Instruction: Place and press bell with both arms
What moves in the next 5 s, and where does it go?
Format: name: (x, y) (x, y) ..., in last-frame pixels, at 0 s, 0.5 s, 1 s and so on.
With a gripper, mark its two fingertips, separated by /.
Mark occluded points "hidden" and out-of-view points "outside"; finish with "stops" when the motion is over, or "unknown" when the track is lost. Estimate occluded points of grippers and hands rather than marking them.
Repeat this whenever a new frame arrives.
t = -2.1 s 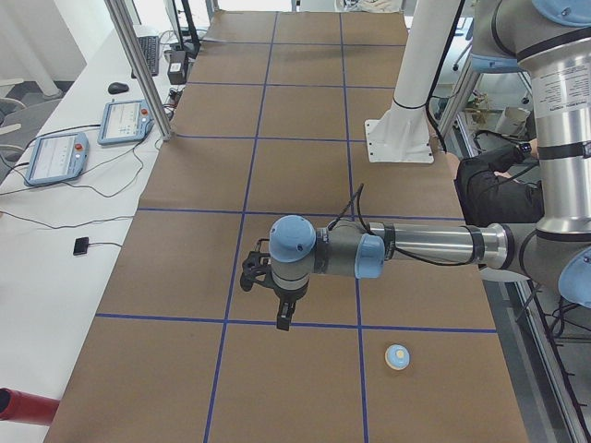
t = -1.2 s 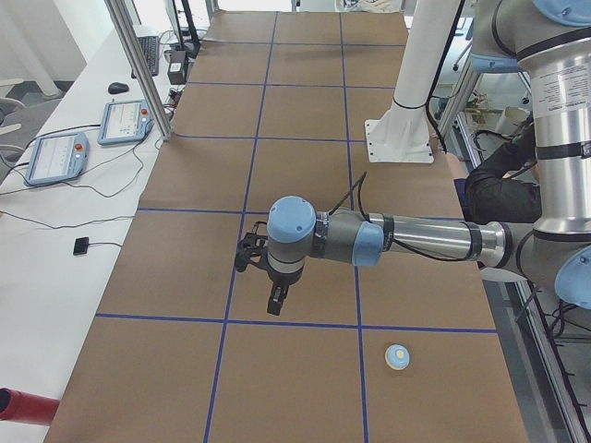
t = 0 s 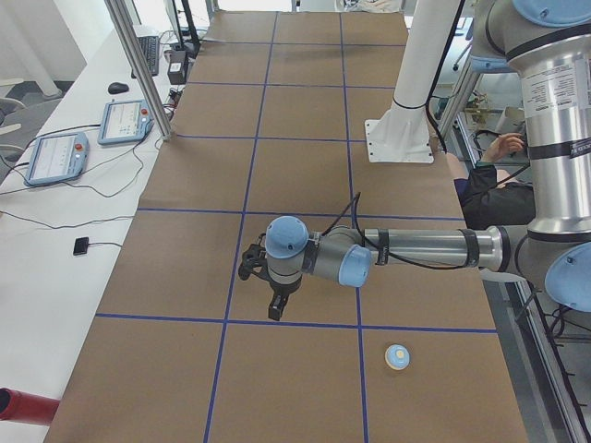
small blue bell: (397, 357) (397, 357) (397, 357) (397, 357) (397, 357) (397, 357) (397, 357) (398, 357) (398, 356) (399, 351) (374, 316)
robot's left gripper: (279, 314)/(291, 285) (327, 336)/(337, 306) (367, 359)/(373, 329) (382, 367)/(387, 336) (391, 367)/(395, 336) (396, 369)/(400, 338) (396, 371)/(399, 341) (394, 372)/(398, 342) (396, 369)/(399, 347) (396, 365)/(400, 343) (385, 337)/(389, 316)

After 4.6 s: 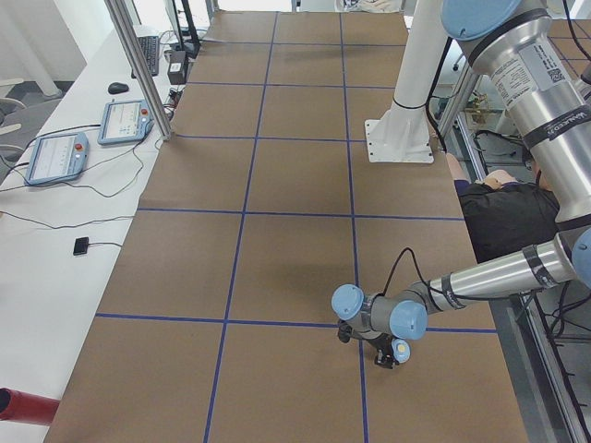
small blue bell: (399, 351) (370, 312) (341, 272) (315, 233) (294, 193) (274, 152) (269, 135) (273, 133) (271, 134) stops
robot's left gripper: (396, 363)/(399, 341) (382, 333)/(387, 312) (348, 293)/(352, 274) (306, 235)/(310, 219) (278, 173)/(280, 161) (266, 147)/(266, 137) (272, 139)/(272, 129) (273, 141)/(272, 131) (271, 142)/(271, 128) (260, 132)/(260, 118) (241, 134)/(243, 118)
robot's right gripper: (299, 14)/(297, 7) (299, 14)/(297, 7) (299, 14)/(297, 7) (299, 14)/(297, 7) (299, 14)/(297, 7) (299, 14)/(297, 7) (299, 14)/(297, 7) (299, 14)/(298, 8) (299, 14)/(297, 8) (295, 14)/(294, 7) (284, 22)/(282, 16)

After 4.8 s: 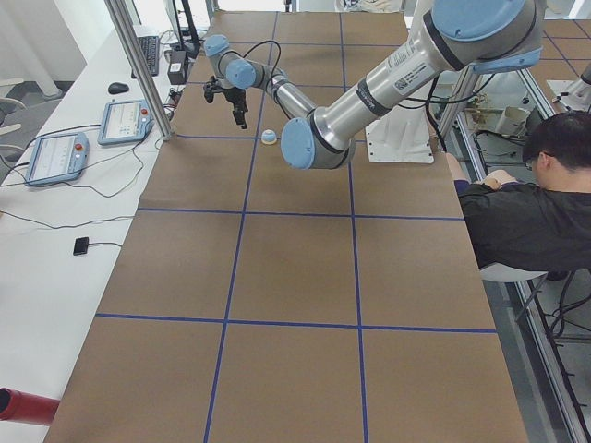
robot's left gripper: (246, 129)/(247, 114) (237, 156)/(243, 138) (232, 213)/(244, 192) (250, 271)/(260, 243) (282, 310)/(290, 279) (287, 314)/(295, 283) stops
robot's right gripper: (288, 18)/(287, 12) (277, 35)/(272, 29) (269, 59)/(265, 52) (264, 82)/(262, 74) (263, 107)/(262, 97) (267, 126)/(266, 119) (266, 126)/(266, 126) (265, 129)/(265, 129) stops

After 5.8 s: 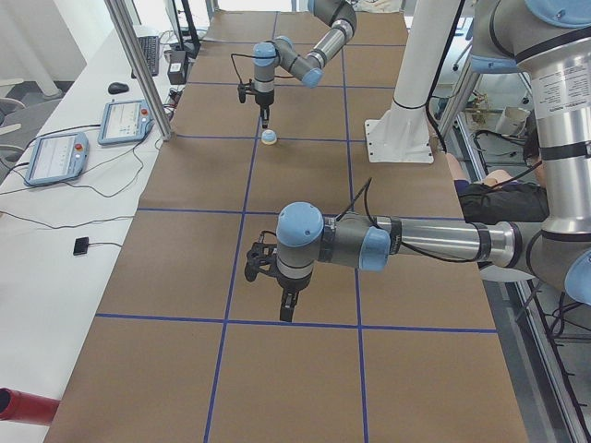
robot's left gripper: (287, 316)/(295, 284) (288, 317)/(295, 285) (292, 317)/(297, 285) (295, 320)/(301, 287) (295, 325)/(300, 290) (294, 322)/(299, 288) (292, 321)/(297, 287) stops
robot's right gripper: (263, 129)/(263, 129) (256, 112)/(256, 107) (252, 66)/(250, 56) (262, 25)/(258, 17) (287, 13)/(281, 6) (296, 14)/(292, 7) stops

